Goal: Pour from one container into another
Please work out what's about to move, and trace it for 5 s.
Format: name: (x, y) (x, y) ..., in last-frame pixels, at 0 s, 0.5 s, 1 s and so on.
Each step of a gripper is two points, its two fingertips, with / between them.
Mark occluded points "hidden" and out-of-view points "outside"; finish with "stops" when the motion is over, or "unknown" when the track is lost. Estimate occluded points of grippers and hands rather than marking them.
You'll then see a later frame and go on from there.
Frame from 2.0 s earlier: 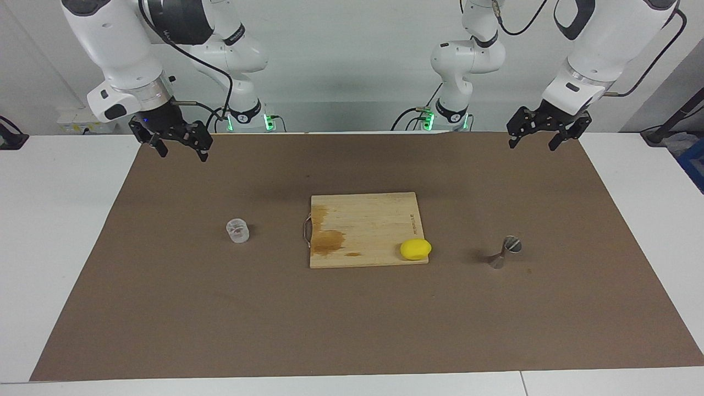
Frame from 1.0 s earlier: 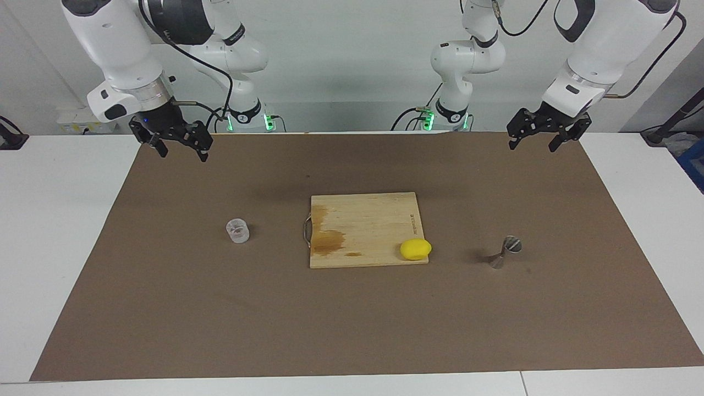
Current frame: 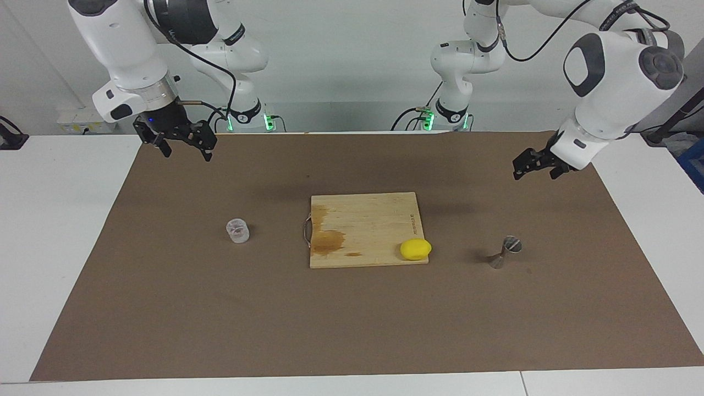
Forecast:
robot's left gripper: (521, 185)/(552, 181) (519, 207)/(532, 187) (515, 232)/(509, 204) (517, 245)/(500, 216) (539, 257)/(511, 230) (538, 255)/(511, 230) (533, 255)/(506, 231) (530, 256)/(503, 231) (525, 256)/(501, 234) (521, 255)/(502, 238) (514, 253)/(500, 240)

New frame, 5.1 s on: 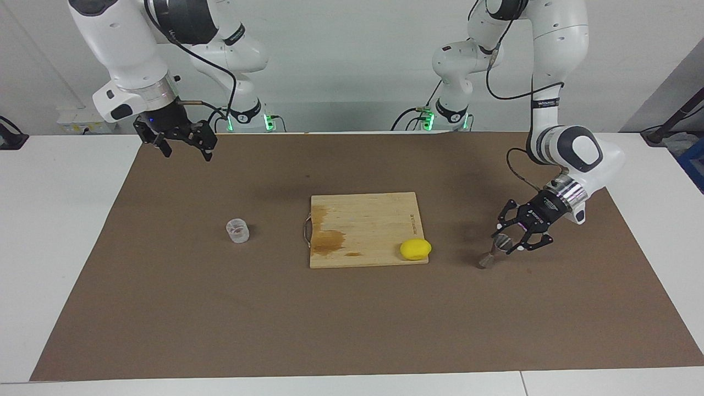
metal jigger: (495, 251) (440, 240) (391, 233) (350, 228) (333, 224) stops
robot's left gripper: (507, 253)/(493, 239) (456, 243)/(444, 226) (381, 234)/(370, 217) (348, 230)/(337, 216) (334, 227)/(325, 213) (330, 230)/(320, 216) (332, 232)/(322, 218) (340, 236)/(323, 210) (342, 221)/(326, 197) (400, 241)/(388, 220) (440, 242)/(443, 222)
robot's right gripper: (171, 154)/(208, 158) (171, 154)/(208, 158) (170, 154)/(208, 158) (170, 154)/(208, 158) (171, 154)/(208, 158) (172, 162)/(207, 168) (194, 180)/(223, 193) (208, 189)/(226, 209) (213, 203)/(222, 226) (213, 211)/(215, 236) (214, 219)/(211, 245)

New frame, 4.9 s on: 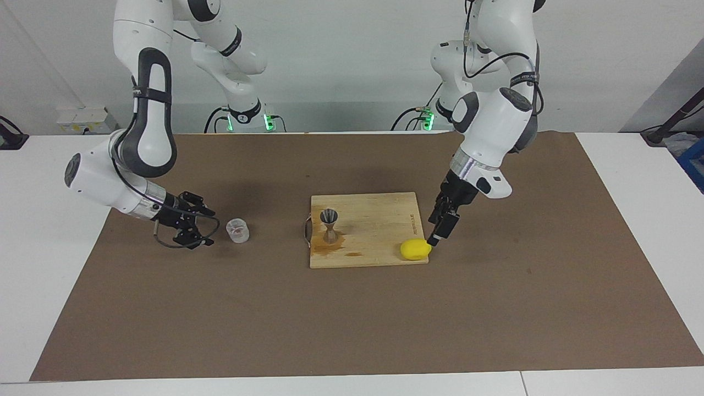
small clear glass: (238, 231) (238, 231) (238, 231) (238, 231) (238, 231) (238, 231) (242, 232) (271, 228) (289, 224) (306, 219) (308, 220)
robot's left gripper: (433, 244)/(432, 224) (466, 231)/(479, 213) (497, 207)/(524, 199) (507, 174)/(542, 171) (516, 162)/(552, 159) (517, 146)/(554, 145) stops
robot's right gripper: (213, 216)/(212, 242) (218, 221)/(214, 248) (227, 218)/(226, 244) (234, 220)/(233, 245) (238, 221)/(238, 247) (242, 227)/(242, 242) (248, 229)/(247, 243) (277, 224)/(274, 239) (292, 221)/(290, 237) (302, 217)/(304, 231) (308, 216)/(313, 229)

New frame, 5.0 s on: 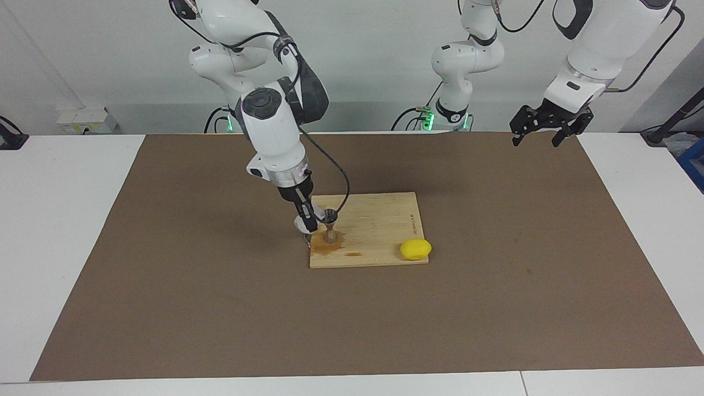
small clear glass: (308, 220) (308, 221) (309, 221) (311, 221) (308, 220) (299, 221) (283, 222) (250, 228) (236, 235) stops
robot's right gripper: (308, 216)/(313, 229) (307, 218)/(314, 230) (307, 218)/(316, 230) (307, 219)/(317, 230) (306, 219)/(316, 230) (299, 217)/(307, 230) (281, 221)/(285, 235) (249, 227)/(249, 242) stops

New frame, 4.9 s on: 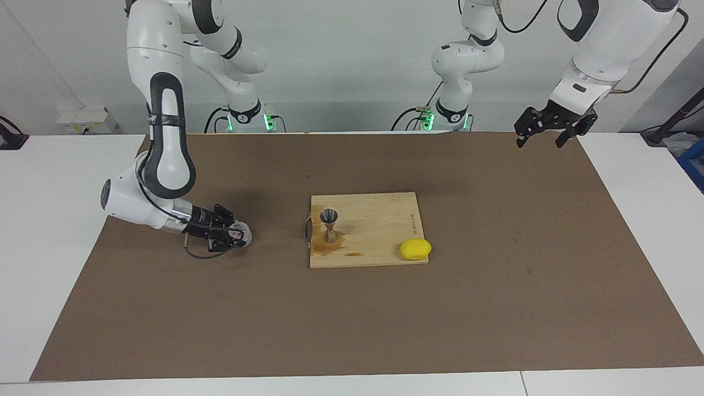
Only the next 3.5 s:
robot's right gripper: (244, 230)/(245, 243) (244, 228)/(244, 244) (225, 211)/(227, 235) (209, 200)/(226, 216) (192, 181)/(221, 191) (176, 160)/(211, 169) (167, 155)/(204, 162) (170, 153)/(208, 156)

